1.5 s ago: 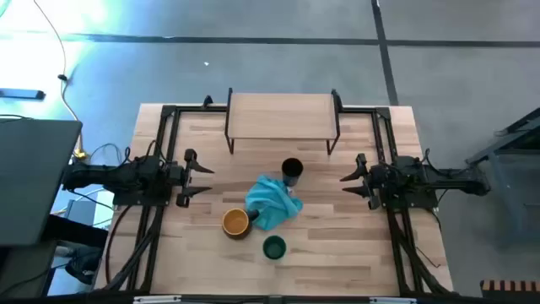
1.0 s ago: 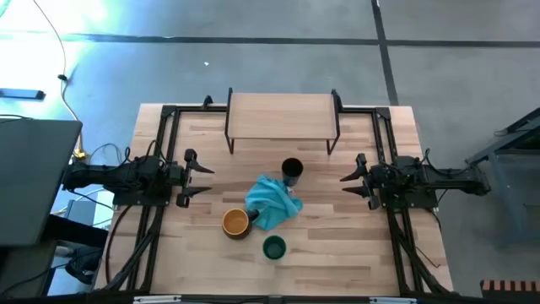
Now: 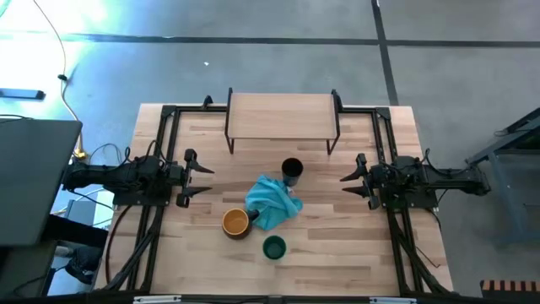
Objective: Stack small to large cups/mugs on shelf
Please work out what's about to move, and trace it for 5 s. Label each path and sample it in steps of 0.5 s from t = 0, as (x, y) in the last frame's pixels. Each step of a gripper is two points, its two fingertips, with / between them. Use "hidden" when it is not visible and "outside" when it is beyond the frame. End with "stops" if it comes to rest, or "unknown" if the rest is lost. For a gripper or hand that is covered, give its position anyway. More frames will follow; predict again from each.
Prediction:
robot's left gripper: (214, 174)/(212, 188) (214, 174)/(212, 188) (214, 174)/(212, 188) (214, 172)/(212, 187) (209, 166)/(203, 176) (203, 162)/(194, 169) (203, 166)/(193, 171) (208, 159)/(200, 162) (208, 175)/(199, 176) (209, 194)/(201, 194) (210, 208)/(201, 212)
robot's right gripper: (342, 189)/(340, 182) (342, 189)/(340, 182) (342, 189)/(340, 182) (342, 189)/(340, 182) (341, 188)/(339, 180) (347, 173)/(344, 169) (345, 170)/(343, 167) (346, 160)/(343, 160) (335, 176)/(332, 174) (310, 186)/(308, 179) (311, 198)/(310, 191)

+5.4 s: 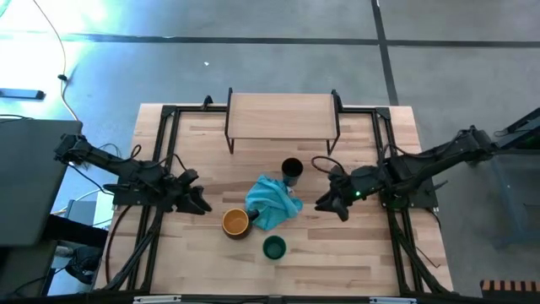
robot's right gripper: (315, 210)/(315, 205) (304, 234)/(306, 231) (292, 235)/(295, 231) (282, 226)/(283, 218) (275, 234)/(274, 226) (272, 243)/(273, 235) (271, 243)/(272, 235) (273, 239)/(274, 232) (273, 239)/(275, 231) (273, 240)/(275, 233) (275, 238)/(275, 237)

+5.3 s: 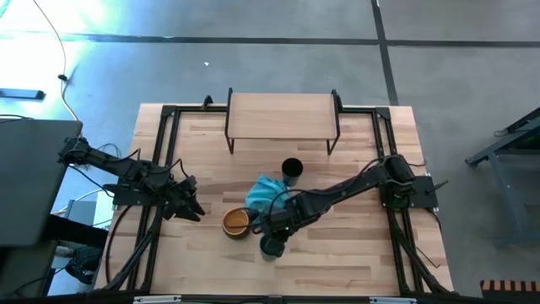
green cup: (271, 248) (267, 228) (268, 206) (268, 183) (279, 158) (293, 132) (311, 111) (317, 103) stops
robot's left gripper: (204, 215)/(200, 221) (208, 210)/(204, 216) (216, 185)/(215, 195) (215, 167)/(216, 179) stops
robot's right gripper: (274, 237)/(274, 237) (272, 215)/(272, 215) (269, 189)/(269, 189) (274, 169)/(274, 169) (281, 148)/(281, 148) (303, 121)/(303, 121) (319, 102)/(319, 102) (327, 92)/(327, 92) (325, 90)/(325, 90) (325, 92)/(325, 92) (322, 94)/(322, 94)

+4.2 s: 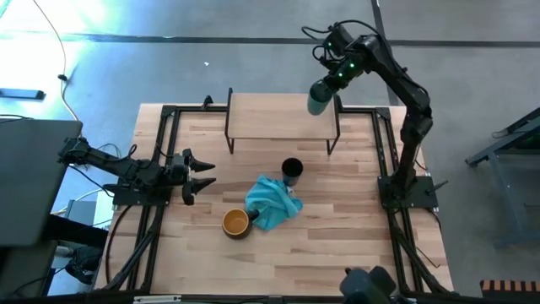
robot's right gripper: (325, 91)/(325, 91) (323, 94)/(323, 94) (323, 93)/(323, 93) (323, 93)/(323, 93) (320, 99)/(320, 99) stops

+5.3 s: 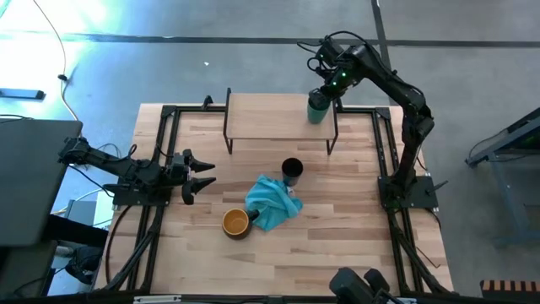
robot's right gripper: (324, 100)/(324, 100) (322, 101)/(322, 101) (321, 100)/(321, 100) (320, 100)/(320, 100) (321, 100)/(321, 100) (319, 101)/(322, 99) (318, 101)/(321, 99) (317, 101)/(321, 99) (324, 95)/(328, 94) (341, 107)/(343, 104) (333, 140)/(334, 136)

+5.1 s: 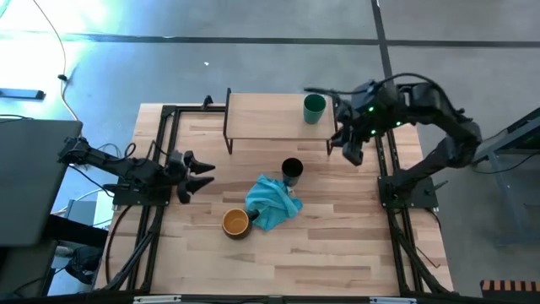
robot's right gripper: (330, 145)/(331, 140) (321, 145)/(324, 140) (321, 163)/(324, 160) (305, 162)/(308, 160) (301, 160)/(304, 158) (297, 163)/(301, 160) (296, 166)/(300, 163) (297, 165)/(300, 162) (299, 163)/(299, 163) (298, 164)/(298, 164) (299, 154)/(299, 154)

